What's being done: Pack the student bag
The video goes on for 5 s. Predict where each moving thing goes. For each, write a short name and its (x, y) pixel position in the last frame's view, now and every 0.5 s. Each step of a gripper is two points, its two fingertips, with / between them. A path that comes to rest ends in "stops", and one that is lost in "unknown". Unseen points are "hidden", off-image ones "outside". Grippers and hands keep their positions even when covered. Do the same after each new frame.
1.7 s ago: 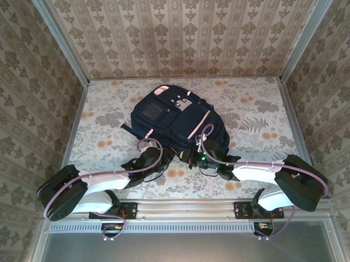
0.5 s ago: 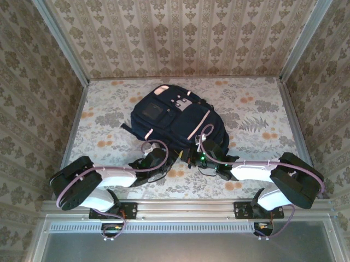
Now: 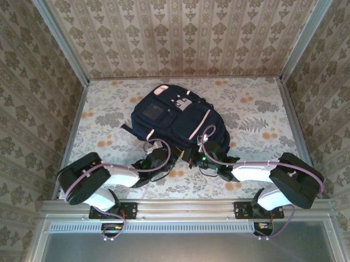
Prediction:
navy blue backpack: (179, 120) (181, 119) (181, 118) (181, 122) (179, 125) (177, 126) (175, 127) (173, 127) (177, 126) (182, 124) (185, 123)
robot's left gripper: (179, 154)/(180, 151) (182, 156)/(184, 151) (186, 153)/(186, 153) (182, 156)/(182, 155) (176, 158)/(176, 158) (170, 162)/(170, 162) (159, 160)/(159, 159) (143, 159)/(143, 159) (146, 143)/(153, 140) (142, 146)/(151, 139) (152, 146)/(158, 140)
robot's right gripper: (181, 154)/(182, 155) (185, 152)/(185, 153) (186, 153)/(187, 153) (192, 151)/(193, 151) (188, 153)/(189, 153) (187, 155)/(187, 155) (189, 155)/(189, 155) (204, 158)/(204, 158) (188, 161)/(189, 161) (161, 153)/(162, 153) (165, 155)/(165, 155)

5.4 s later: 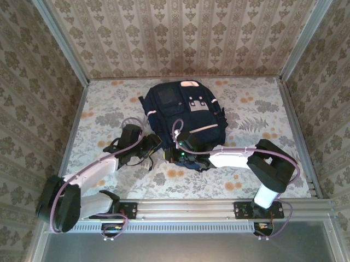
navy blue backpack: (185, 123) (187, 122) (185, 121) (183, 120) (178, 122) (175, 123) (173, 123) (172, 122) (171, 123) (179, 129) (180, 130)
robot's left gripper: (154, 148)/(160, 141) (165, 143)/(165, 143) (163, 140)/(163, 140) (154, 137)/(154, 137) (142, 135)/(149, 128) (147, 161)/(155, 151) (152, 160)/(157, 153) (152, 152)/(152, 151) (150, 151)/(150, 151) (178, 165)/(181, 163) (148, 141)/(168, 144)
robot's right gripper: (165, 155)/(165, 155) (168, 156)/(168, 156) (185, 160)/(186, 160) (207, 155)/(207, 155) (202, 154)/(202, 154) (170, 162)/(170, 162) (168, 163)/(168, 163) (178, 160)/(178, 160) (202, 146)/(205, 147) (224, 130)/(243, 137) (230, 131)/(251, 133)

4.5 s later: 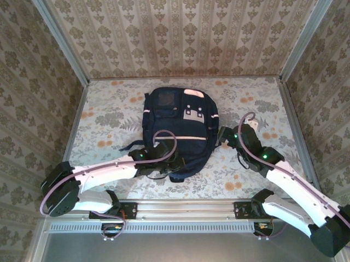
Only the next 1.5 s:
robot's left gripper: (178, 165)/(182, 163) (147, 140)/(166, 143) (97, 140)/(117, 138) (104, 129)/(122, 127)
robot's right gripper: (224, 130)/(244, 137) (230, 131)/(251, 133) (243, 132)/(264, 133) (238, 120)/(257, 122)

